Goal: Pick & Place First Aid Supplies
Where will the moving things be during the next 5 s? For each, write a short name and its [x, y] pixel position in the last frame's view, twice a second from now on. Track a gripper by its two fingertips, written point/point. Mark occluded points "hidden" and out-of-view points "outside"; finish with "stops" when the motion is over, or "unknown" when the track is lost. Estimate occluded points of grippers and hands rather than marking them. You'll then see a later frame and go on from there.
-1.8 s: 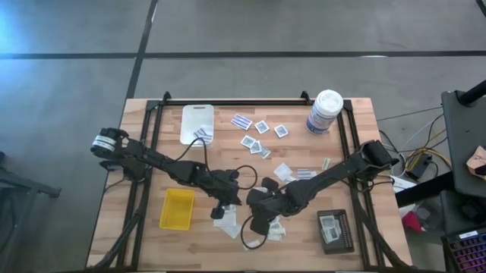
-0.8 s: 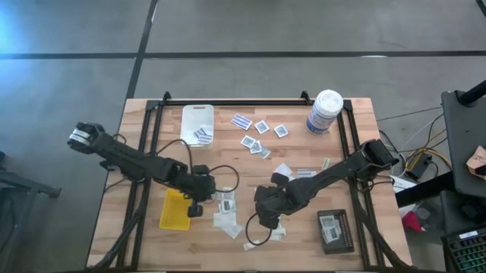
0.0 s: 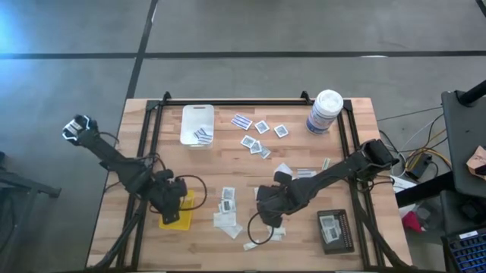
robot's left gripper: [180, 201]/[180, 201] [181, 203]/[181, 203] [180, 205]/[180, 205] [177, 208]/[177, 208] [175, 210]/[175, 211] [171, 210]/[174, 216] [181, 203]/[183, 209] [203, 194]/[204, 202] [224, 191]/[225, 199] [241, 189]/[242, 196] [253, 190]/[254, 197]
robot's right gripper: [269, 200]/[270, 197] [276, 187]/[277, 185] [275, 180]/[276, 177] [275, 179]/[276, 175] [275, 179]/[276, 175] [277, 178]/[278, 175] [292, 173]/[294, 170] [300, 179]/[302, 176] [284, 198]/[285, 196] [277, 202]/[278, 199] [286, 204]/[288, 202]

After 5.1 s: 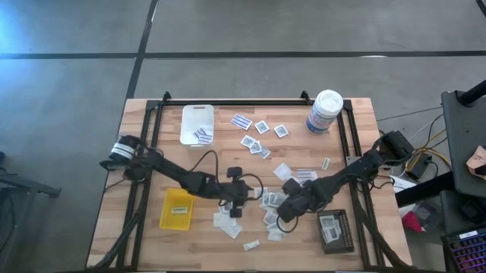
square wipe packet: [279, 200] [276, 199] [267, 200] stops
robot's left gripper: [253, 189]/[253, 197] [253, 188]/[253, 194] [256, 192]/[256, 199] [257, 196]/[257, 203] [258, 204]/[258, 207] [260, 203]/[260, 204] stops
robot's right gripper: [287, 204]/[289, 202] [283, 200]/[285, 198] [271, 199]/[273, 197] [267, 200]/[269, 199] [267, 199]/[268, 197] [265, 198]/[267, 196] [265, 202]/[269, 198] [266, 205]/[270, 202] stops

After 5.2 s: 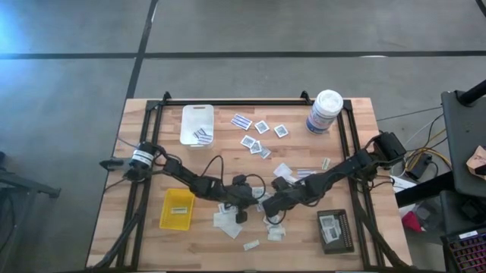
square wipe packet: [264, 201] [262, 203] [260, 206] [264, 209] [279, 211] [295, 213] [308, 218] [320, 224] [330, 230] [333, 234] [335, 236]
robot's left gripper: [258, 202]/[258, 202] [259, 200]/[259, 200] [261, 200]/[261, 200] [260, 198]/[260, 198] [255, 195]/[255, 195] [248, 194]/[248, 194] [244, 196]/[244, 196] [241, 199]/[241, 199] [241, 199]/[241, 199] [237, 197]/[237, 197] [225, 204]/[225, 204]
robot's right gripper: [267, 206]/[271, 204] [265, 204]/[267, 203] [262, 207]/[262, 207] [264, 206]/[264, 206] [273, 203]/[273, 203] [299, 205]/[299, 205] [326, 219]/[326, 219] [341, 226]/[341, 226] [342, 234]/[342, 234] [340, 234]/[344, 232] [315, 220]/[318, 218]

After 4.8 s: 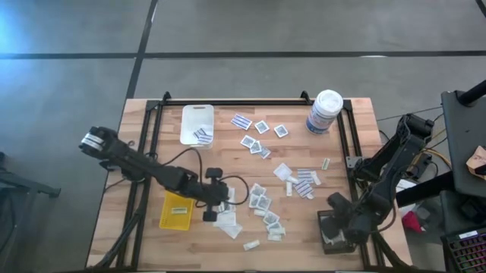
large white bandage packet: [225, 219] [225, 219] [225, 219] [225, 219] [225, 219] [225, 219] [232, 213] [238, 208] stops
large white bandage packet: [231, 228] [231, 228] [231, 228] [231, 228] [231, 228] [231, 228] [237, 221] [244, 215] stops
square wipe packet: [229, 193] [229, 193] [229, 193] [229, 193] [229, 193] [229, 193] [229, 188] [229, 184] stops
square wipe packet: [227, 206] [227, 206] [227, 206] [227, 206] [227, 206] [227, 206] [231, 199] [235, 193] stops
robot's left gripper: [228, 198]/[228, 198] [224, 202]/[224, 202] [224, 199]/[224, 199] [224, 202]/[224, 202] [221, 218]/[221, 218] [220, 220]/[220, 220] [228, 214]/[228, 214] [233, 205]/[233, 205] [231, 210]/[231, 210] stops
robot's right gripper: [326, 227]/[330, 225] [300, 206]/[301, 203] [280, 190]/[284, 185] [274, 182]/[279, 177] [268, 182]/[272, 177] [258, 192]/[261, 187] [251, 204]/[254, 200] [245, 208]/[248, 203] [244, 204]/[247, 199] [244, 206]/[248, 202] [245, 211]/[249, 208]

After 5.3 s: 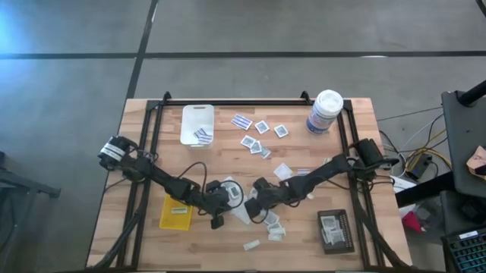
large white bandage packet: [238, 208] [238, 208] [238, 208] [238, 208] [238, 208] [238, 208] [238, 209] [236, 211] [235, 213] [232, 216] [232, 216]
robot's right gripper: [246, 206]/[251, 204] [244, 210]/[248, 208] [245, 208]/[249, 206] [244, 208]/[248, 206] [247, 205]/[248, 204] [247, 204]/[247, 204] [247, 203]/[247, 203] [246, 207]/[246, 207] [246, 210]/[246, 210] [242, 210]/[242, 210] [241, 210]/[241, 210]

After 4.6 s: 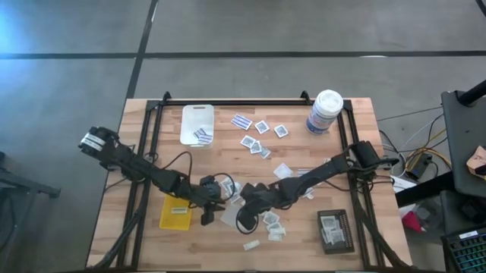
large white bandage packet: [232, 216] [232, 216] [231, 216] [231, 216] [230, 216] [229, 216] [220, 209] [207, 186] [200, 153] [193, 120] [194, 119]
robot's left gripper: [225, 203]/[225, 208] [225, 205]/[225, 210] [228, 207]/[228, 212] [230, 212]/[230, 215] [230, 214]/[230, 214] [229, 214]/[229, 214] [227, 210]/[227, 210] [224, 190]/[224, 190] [212, 157]/[212, 157] [201, 129]/[201, 129] [197, 128]/[197, 128]
robot's right gripper: [241, 210]/[241, 210] [241, 210]/[241, 210] [240, 210]/[240, 210] [240, 210]/[240, 210] [240, 210]/[240, 210] [239, 208]/[240, 207] [246, 205]/[248, 200] [256, 203]/[258, 198] [260, 204]/[261, 201] stops

